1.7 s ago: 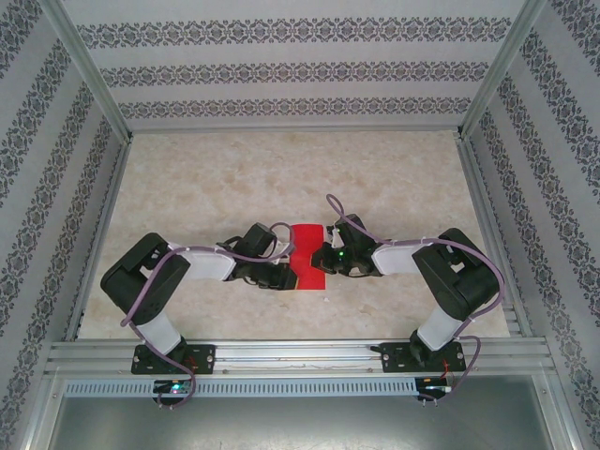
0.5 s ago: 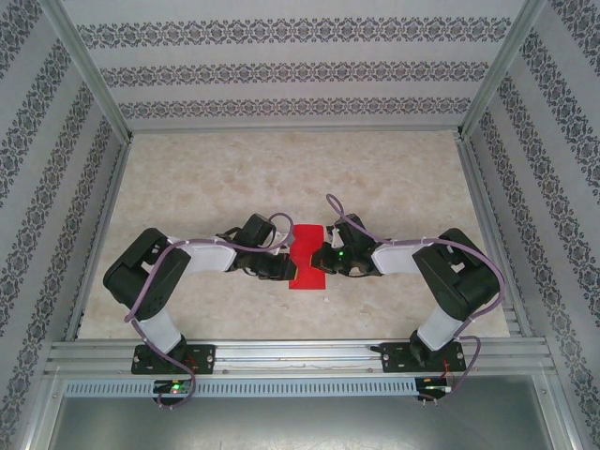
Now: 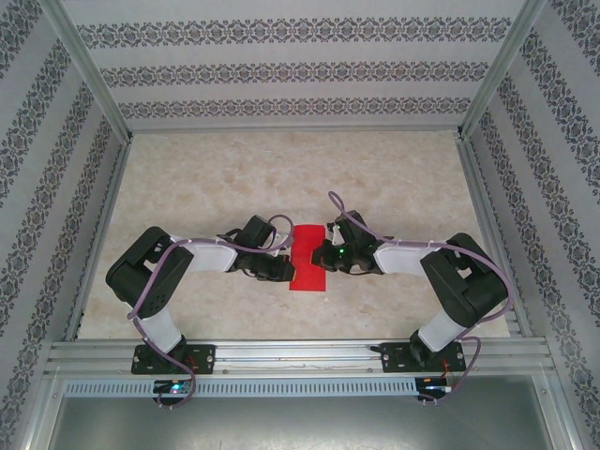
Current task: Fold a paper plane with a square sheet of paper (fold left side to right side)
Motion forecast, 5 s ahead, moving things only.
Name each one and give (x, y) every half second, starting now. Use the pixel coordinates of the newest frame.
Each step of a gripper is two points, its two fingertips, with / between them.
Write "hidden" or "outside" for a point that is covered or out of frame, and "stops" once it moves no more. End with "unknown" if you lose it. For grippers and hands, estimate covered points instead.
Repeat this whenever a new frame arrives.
robot's left gripper: (294, 278)/(294, 278) (293, 278)/(293, 278) (303, 272)/(303, 272) (306, 274)/(306, 274) (308, 274)/(308, 274) (303, 278)/(304, 278) (297, 285)/(297, 285) (289, 290)/(290, 290) (285, 264)/(293, 266) (295, 262)/(302, 262) (296, 260)/(302, 261)
robot's right gripper: (311, 262)/(311, 262) (310, 263)/(310, 263) (310, 262)/(310, 263) (310, 263)/(310, 263) (310, 263)/(310, 263) (311, 262)/(311, 262) (312, 262)/(312, 263) (312, 263)/(312, 263) (315, 241)/(327, 245) (341, 251)/(360, 259) (345, 256)/(362, 265)

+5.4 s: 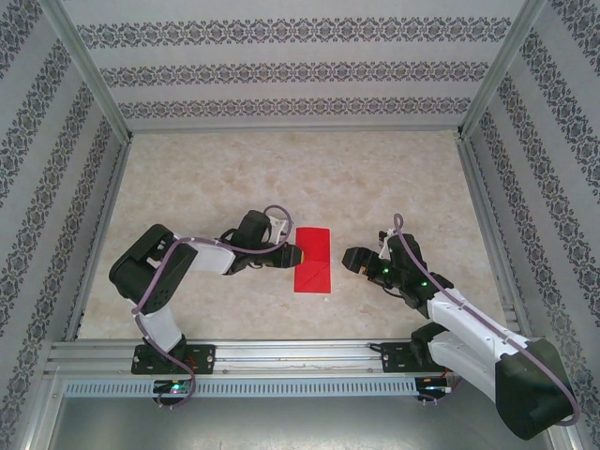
red paper sheet: (312, 261) (313, 260) (313, 260) (313, 260) (312, 260) (312, 258) (311, 256) (322, 218) (337, 186) (326, 181) (322, 189)
robot's left gripper: (298, 257)/(303, 258) (298, 258)/(303, 258) (297, 257)/(301, 257) (301, 258)/(304, 258) (299, 255)/(299, 255) (298, 252)/(298, 252) (294, 251)/(299, 251) (260, 212)/(283, 219) (275, 197)/(286, 207) (305, 199)/(307, 210) (310, 204)/(311, 207)
robot's right gripper: (344, 257)/(362, 266) (343, 259)/(361, 269) (343, 258)/(360, 268) (343, 258)/(360, 267) (330, 262)/(345, 269) (306, 251)/(318, 256) (310, 254)/(310, 254) (326, 221)/(326, 221) (342, 197)/(342, 197) (329, 197)/(329, 197) (328, 200)/(329, 199)

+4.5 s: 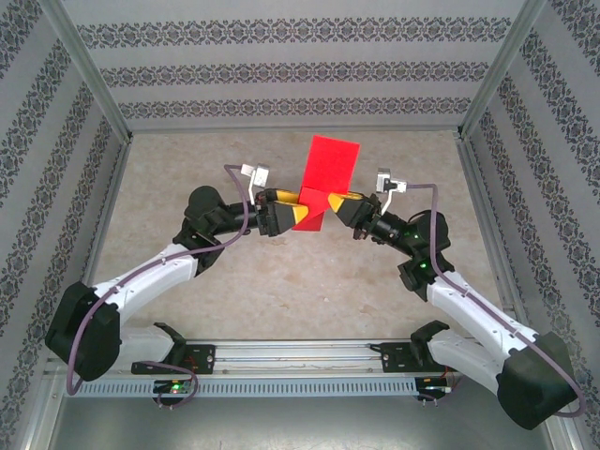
red paper sheet: (326, 181) (322, 189) (318, 198) (312, 211) (301, 242) (303, 264) (315, 262) stops
robot's left gripper: (304, 199)/(307, 210) (310, 204)/(311, 207) (306, 208)/(306, 208) (302, 231)/(302, 231) (283, 253)/(283, 253) (306, 270)/(311, 272) (322, 267)/(336, 269) (295, 240)/(307, 239) (279, 240)/(292, 238) (286, 258)/(297, 256) (292, 262)/(302, 260)
robot's right gripper: (329, 197)/(329, 197) (328, 200)/(329, 199) (341, 212)/(349, 212) (369, 241)/(390, 253) (383, 244)/(407, 261) (377, 248)/(401, 266) (369, 252)/(391, 268) (350, 263)/(362, 271) (333, 260)/(333, 260) stops

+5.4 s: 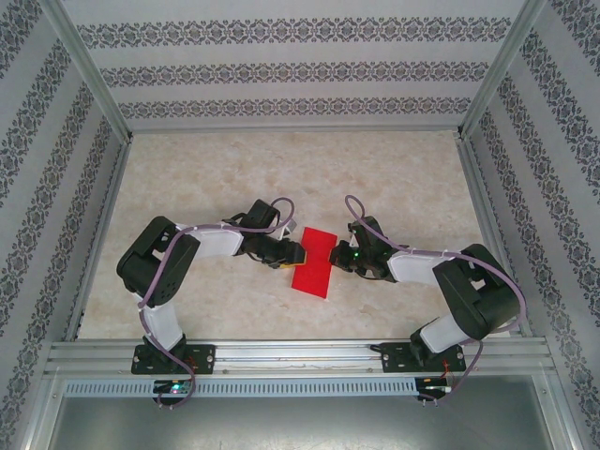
robot's left gripper: (297, 264)/(305, 262) (299, 264)/(302, 263) (299, 259)/(299, 259) (292, 265)/(292, 265) (293, 267)/(293, 267) (295, 267)/(295, 267) (295, 267)/(295, 267) (284, 259)/(291, 255) (284, 250)/(287, 249) (300, 249)/(302, 248) (300, 253)/(301, 252)
robot's right gripper: (331, 258)/(331, 258) (331, 257)/(332, 258) (320, 253)/(331, 253) (305, 292)/(321, 282) (294, 308)/(311, 285) (292, 297)/(305, 280) (294, 291)/(298, 286) (299, 288)/(299, 288) (294, 291)/(294, 291) (296, 293)/(296, 293) (300, 287)/(300, 286)

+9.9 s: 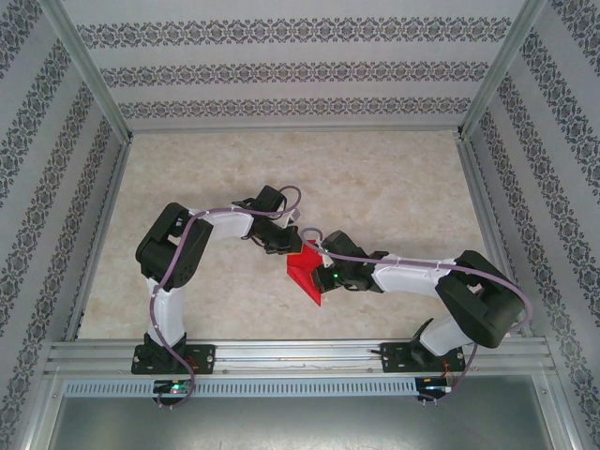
robot's left gripper: (300, 253)/(300, 253) (300, 253)/(300, 253) (300, 253)/(301, 253) (292, 247)/(297, 246) (275, 260)/(278, 259) (292, 272)/(294, 271) (298, 271)/(300, 271) (294, 274)/(296, 274) stops
robot's right gripper: (315, 279)/(315, 279) (315, 277)/(315, 277) (315, 279)/(315, 279) (312, 278)/(312, 278) (311, 277)/(311, 277) (311, 277)/(311, 277) (311, 277)/(311, 277) (311, 277)/(311, 277) (311, 277)/(311, 277) (311, 277)/(311, 277) (311, 270)/(321, 268)

